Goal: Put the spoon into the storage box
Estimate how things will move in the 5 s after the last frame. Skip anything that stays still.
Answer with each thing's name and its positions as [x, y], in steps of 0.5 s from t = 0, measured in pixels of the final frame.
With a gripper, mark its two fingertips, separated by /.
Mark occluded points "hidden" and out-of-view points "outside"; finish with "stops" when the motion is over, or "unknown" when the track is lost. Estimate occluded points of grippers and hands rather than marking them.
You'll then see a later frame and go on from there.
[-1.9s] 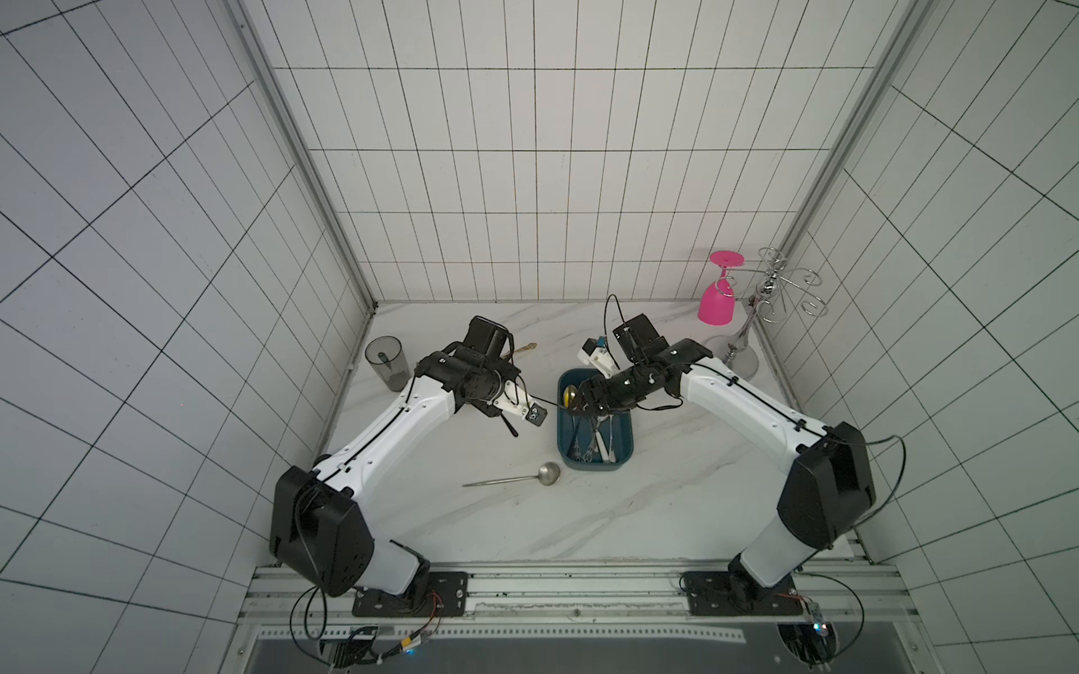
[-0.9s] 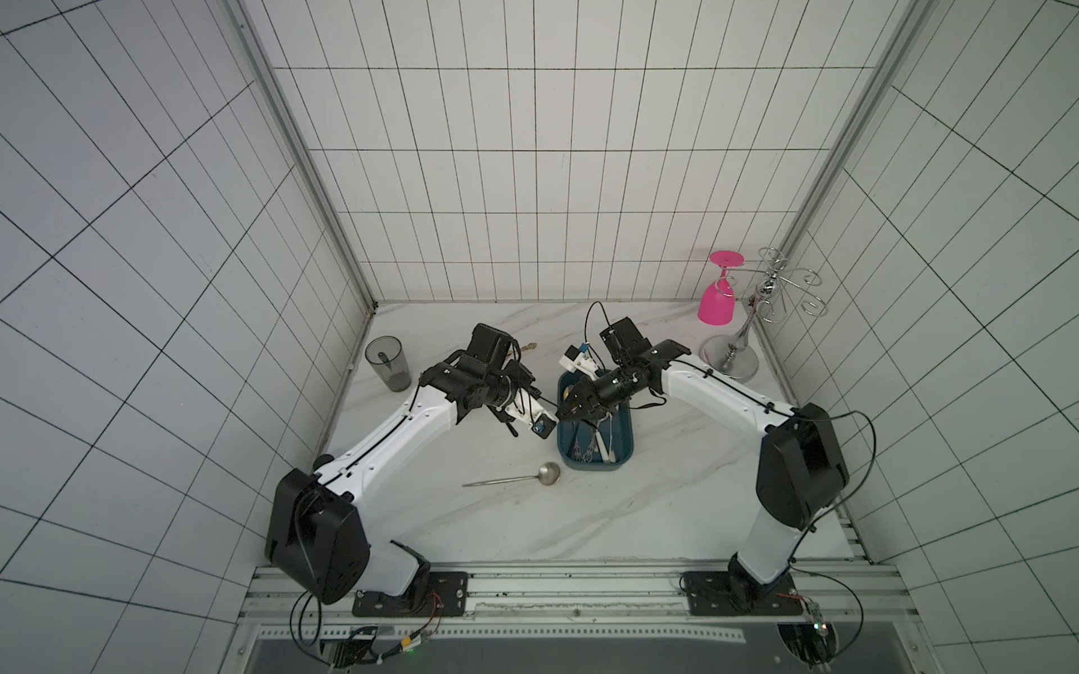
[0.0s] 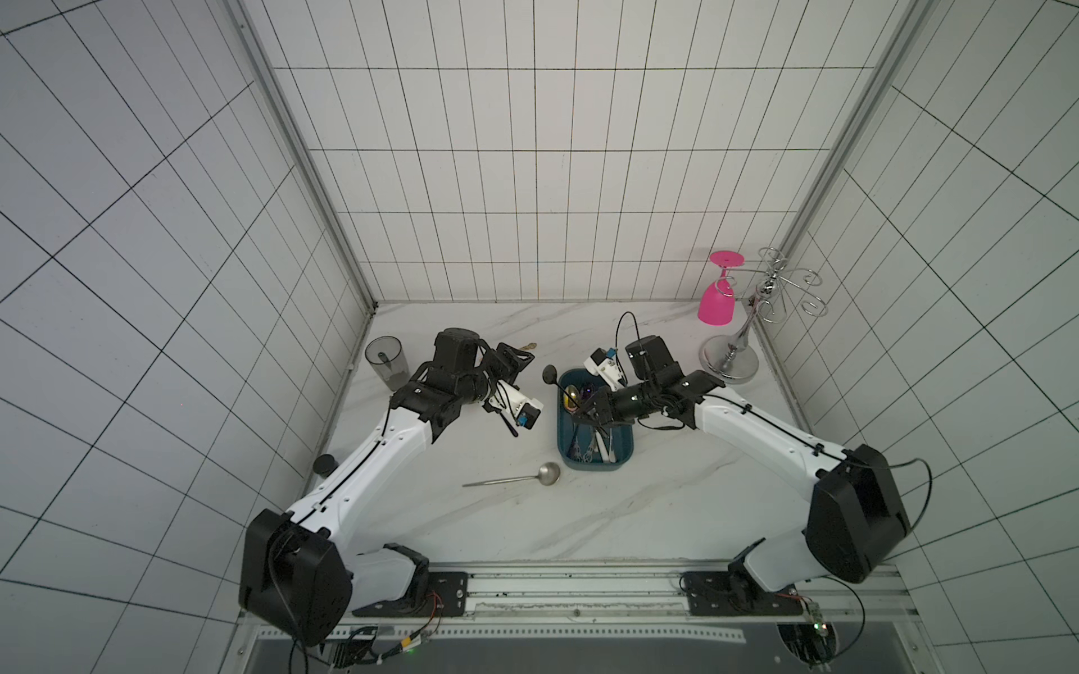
round silver spoon: [516, 477] [516, 477] [516, 477] [516, 477] [516, 477] [516, 477] [516, 477] [516, 477] [511, 483] [514, 477] [555, 430]
robot's left gripper: [530, 357]/[516, 386] [500, 344]/[503, 387] [452, 363]/[488, 390] [448, 387]/[487, 400] [479, 431]/[501, 466] [484, 436]/[503, 471] [514, 459]/[518, 491] [525, 471]/[527, 491] [528, 479]/[528, 481] [523, 479]/[523, 481] [567, 422]/[568, 424]
robot's right gripper: [573, 419]/[574, 419] [587, 422]/[589, 422] [585, 423]/[586, 424] [582, 416]/[586, 420] [590, 410]/[601, 418] [621, 393]/[641, 400] [653, 390]/[687, 396] [664, 390]/[701, 398] [669, 390]/[706, 398] stops

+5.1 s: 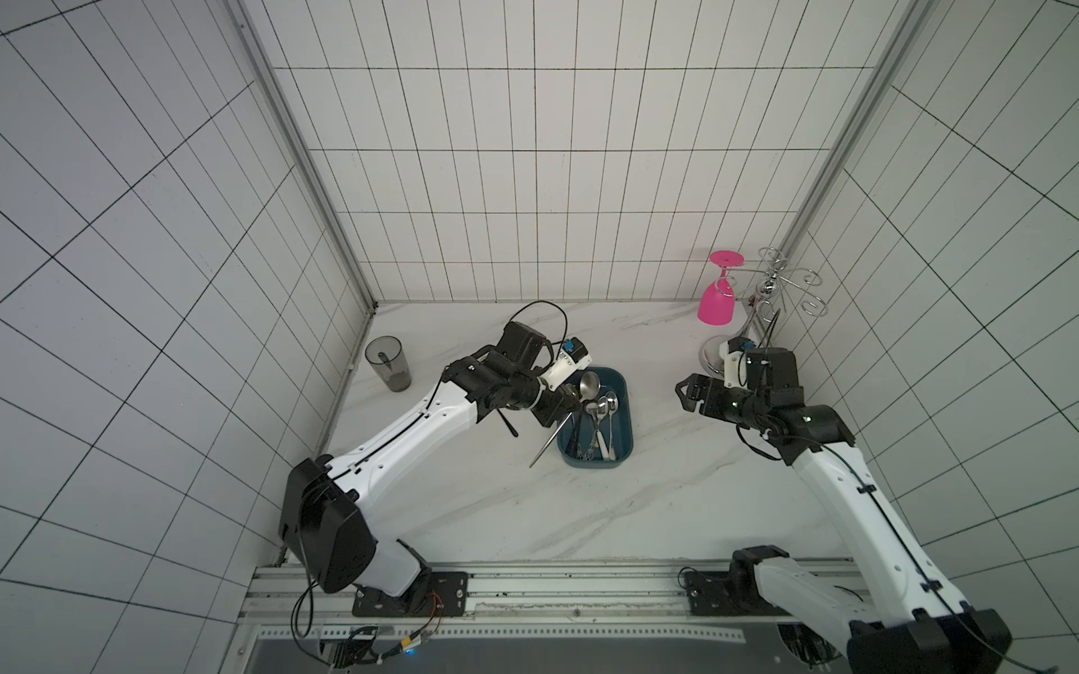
robot's left gripper: [578, 405]/[579, 406] [594, 398]/[595, 398] [593, 404]/[594, 404] [587, 404]/[595, 400] [557, 373]/[579, 364] [505, 370]/[535, 358] [478, 336]/[515, 343] [461, 348]/[488, 359] [450, 386]/[472, 393] [457, 397]/[472, 395] [467, 402]/[476, 397]

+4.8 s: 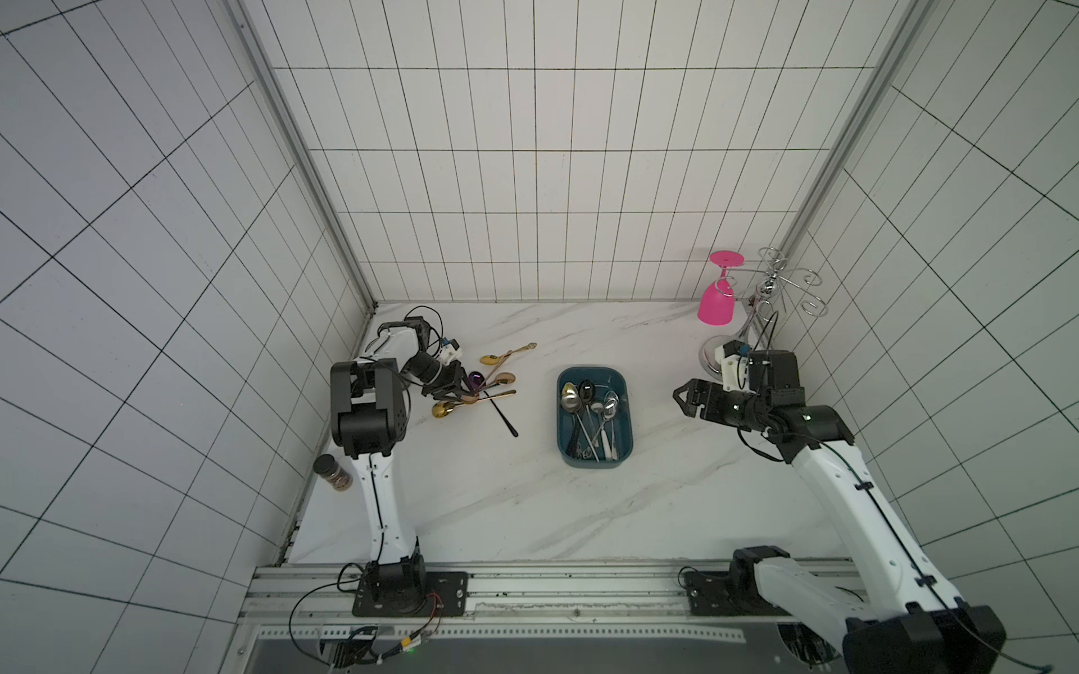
rose gold spoon: [486, 379] [486, 379] [488, 368] [507, 372] [533, 388] [558, 412] [561, 418] [566, 416] [585, 406] [592, 403] [589, 413]
robot's left gripper: [463, 399]/[474, 395] [471, 403]/[476, 400] [473, 401]/[473, 400] [470, 376]/[471, 376] [490, 387]/[490, 388] [516, 399]/[516, 400] [523, 402]/[523, 403] [521, 392]/[521, 410] [491, 353]/[510, 385] [460, 361]/[494, 378] [460, 364]/[496, 379]
robot's right gripper: [674, 394]/[709, 402] [674, 394]/[709, 402] [674, 394]/[708, 402] [664, 393]/[696, 395] [621, 399]/[643, 388] [580, 410]/[595, 403] [558, 423]/[566, 419] [558, 421]/[558, 421] [591, 407]/[592, 407] [590, 401]/[591, 401] [586, 418]/[587, 419]

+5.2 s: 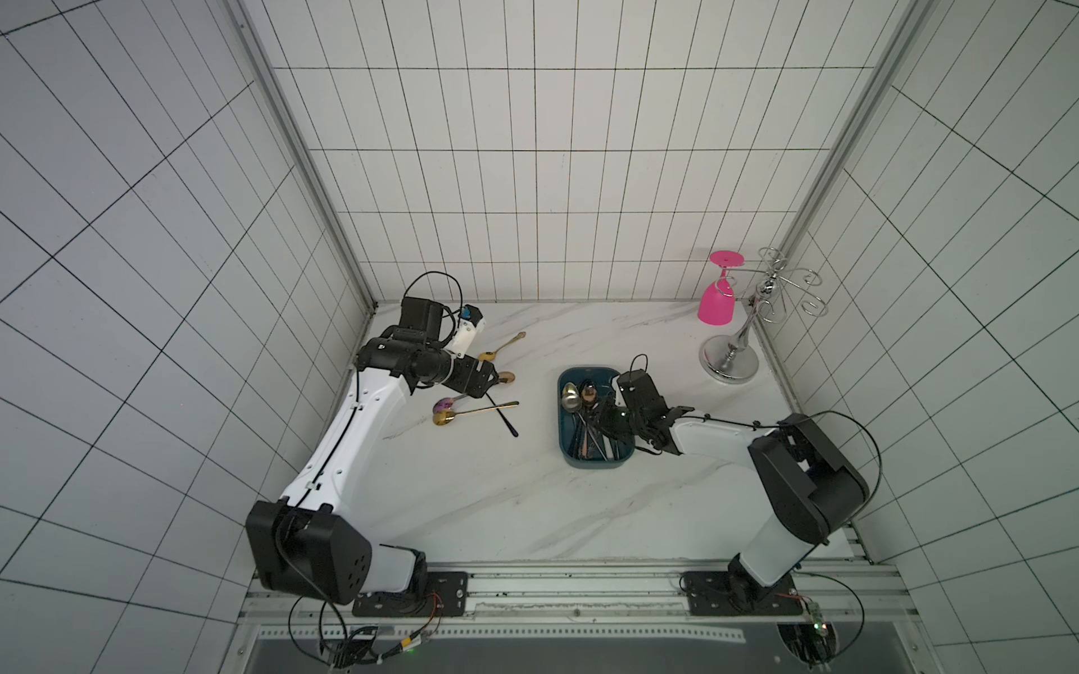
long gold spoon: [472, 411] [472, 411] [472, 411] [472, 411] [472, 411] [472, 411] [472, 413] [482, 402] [505, 403] [528, 422] [544, 436]
robot's left gripper: [460, 363]/[496, 378] [458, 362]/[494, 378] [452, 365]/[488, 383] [445, 390]/[465, 416] [457, 401]/[467, 426] [460, 406]/[465, 425] [463, 418]/[463, 419] [469, 415]/[470, 416] [497, 402]/[497, 402] [529, 426]/[529, 427] [530, 441]/[530, 442]
robot's right gripper: [584, 417]/[589, 421] [585, 400]/[603, 406] [581, 428]/[603, 434] [601, 389]/[632, 392] [649, 380]/[692, 381] [660, 387]/[705, 388] [659, 389]/[703, 389] [652, 391]/[691, 388] [624, 408]/[646, 375] [607, 432]/[611, 393] [594, 438]/[601, 408]

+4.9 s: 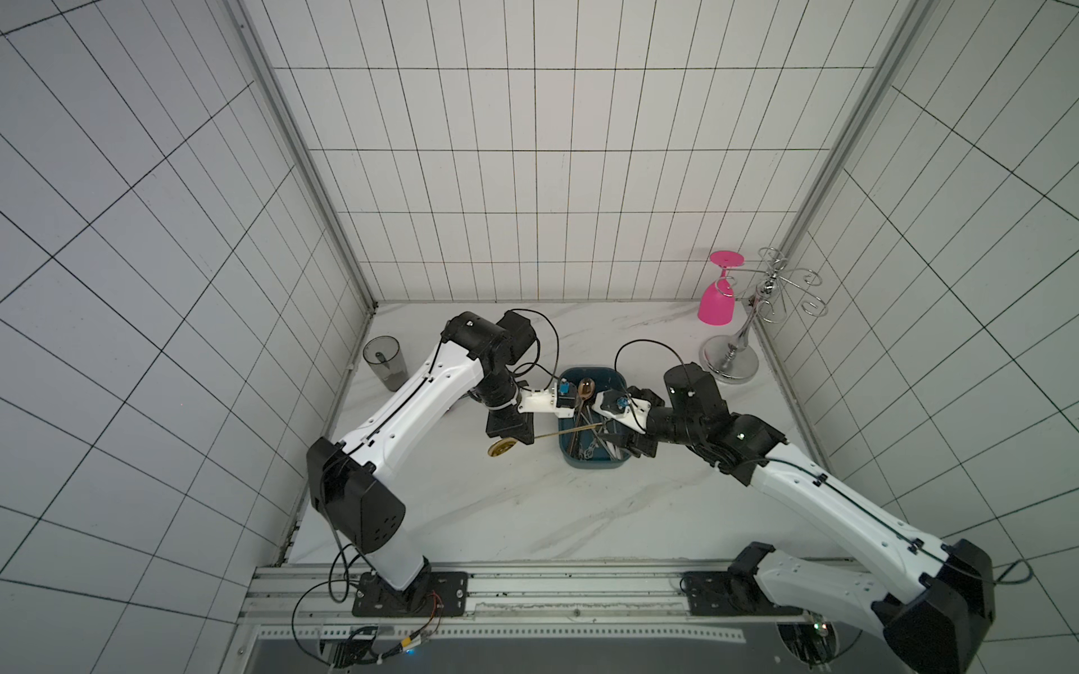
long gold spoon: [543, 436] [545, 437] [547, 425] [569, 405] [585, 402] [589, 409] [593, 416] stops
robot's left gripper: [530, 442]/[529, 443] [532, 444]/[532, 444] [531, 434]/[531, 444] [519, 361]/[532, 397] [482, 338]/[515, 354] [471, 346]/[506, 359] [469, 344]/[504, 358] [462, 360]/[497, 373] [445, 374]/[472, 390] [441, 383]/[460, 402] [439, 395]/[454, 412]
robot's right gripper: [597, 436]/[605, 403] [583, 441]/[587, 424] [581, 440]/[581, 439] [598, 428]/[599, 427] [619, 428]/[620, 428] [618, 433]/[619, 434] [604, 414]/[616, 422] [617, 409]/[637, 416] [640, 394]/[679, 389] [662, 395]/[708, 386] [666, 394]/[712, 384]

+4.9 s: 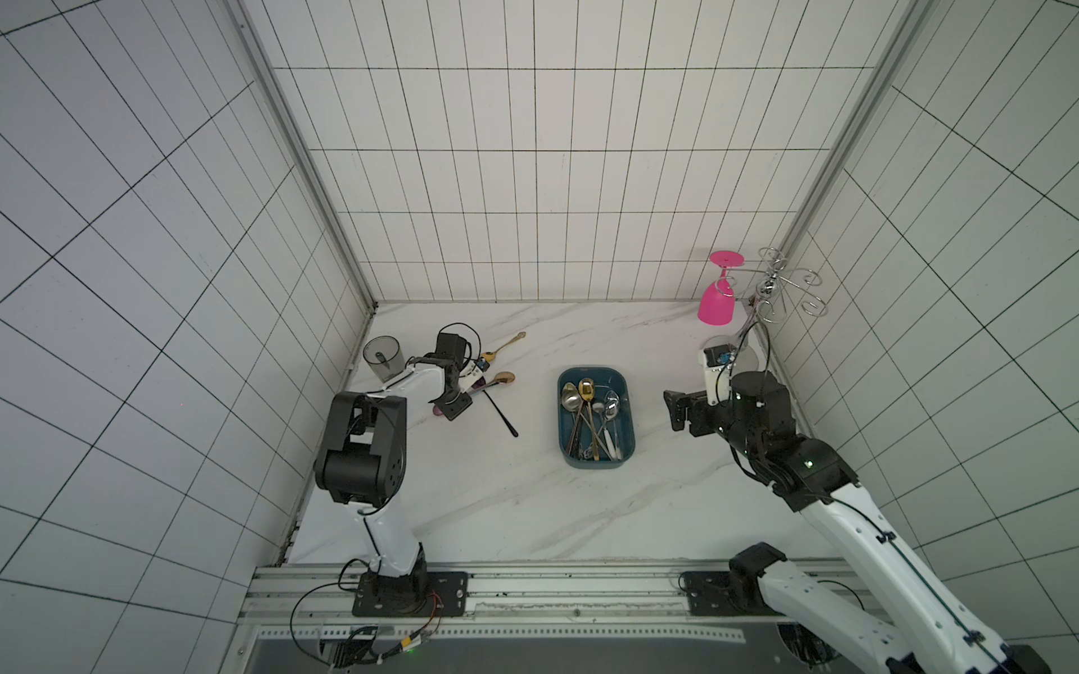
iridescent pink spoon: [470, 393] [465, 387] [462, 383] [481, 388] [492, 407] [499, 421] [501, 423] [501, 423] [501, 420] [509, 403] [539, 386]
bronze spoon: [477, 391] [467, 382] [468, 384] [489, 395] [502, 413] [507, 426] [509, 428] [509, 430] stops
robot's left gripper: [440, 393]/[456, 410] [442, 398]/[446, 402] [443, 404]/[445, 406] [460, 396]/[462, 398] [474, 431]/[475, 434] [474, 435]/[476, 438] [476, 436]/[477, 438] [476, 436]/[477, 439] [470, 422]/[479, 442] [468, 389]/[492, 422] [455, 355]/[492, 371]
robot's right gripper: [666, 394]/[712, 384] [667, 393]/[714, 384] [668, 393]/[714, 384] [658, 399]/[701, 386] [603, 410]/[626, 389] [546, 406]/[552, 384] [536, 414]/[538, 399] [535, 412]/[535, 408] [534, 415]/[534, 413] [541, 403]/[541, 402] [582, 406]/[583, 405]

